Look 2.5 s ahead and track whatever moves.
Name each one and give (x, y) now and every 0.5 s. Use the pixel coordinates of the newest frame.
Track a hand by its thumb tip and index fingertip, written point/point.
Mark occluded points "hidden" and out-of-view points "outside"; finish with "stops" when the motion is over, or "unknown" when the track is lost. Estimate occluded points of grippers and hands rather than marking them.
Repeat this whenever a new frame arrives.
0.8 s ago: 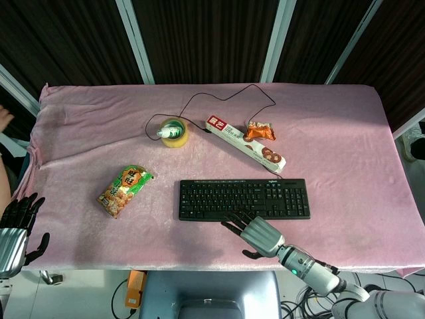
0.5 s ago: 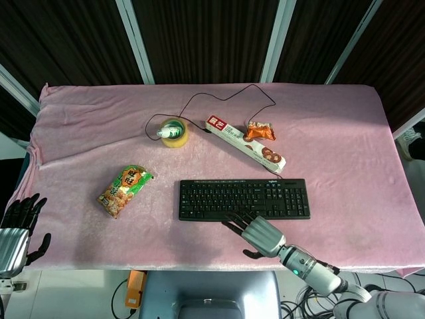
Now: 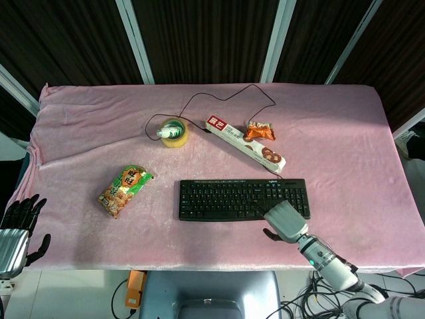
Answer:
right robot hand: (264, 230)/(250, 205) (281, 220)/(267, 197) (276, 219)/(258, 203) (274, 218)/(256, 202) (273, 217)/(255, 203) (278, 216)/(262, 191)

